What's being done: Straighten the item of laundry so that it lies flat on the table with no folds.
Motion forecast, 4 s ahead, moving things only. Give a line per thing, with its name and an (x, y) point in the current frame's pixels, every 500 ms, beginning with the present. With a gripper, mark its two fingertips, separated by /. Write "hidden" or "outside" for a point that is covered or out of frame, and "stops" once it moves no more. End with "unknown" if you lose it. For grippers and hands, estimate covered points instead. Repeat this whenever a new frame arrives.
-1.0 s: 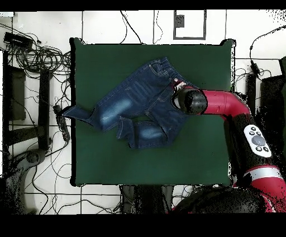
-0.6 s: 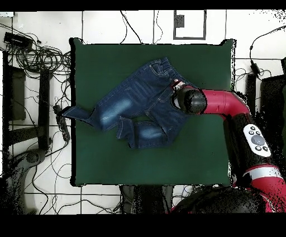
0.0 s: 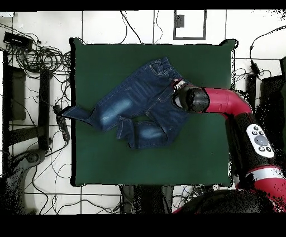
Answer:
blue denim jeans: (140, 105) (140, 105) (141, 104) (141, 104) (141, 103) (141, 103) (144, 101) (146, 100) (147, 100)
gripper: (178, 84)/(183, 90) (180, 83)/(184, 90) (179, 81)/(184, 88) (181, 80)/(182, 82) (182, 79)/(183, 80) (182, 79)/(183, 80) (185, 75)/(186, 76) (186, 74)/(187, 74) (190, 74)/(191, 74)

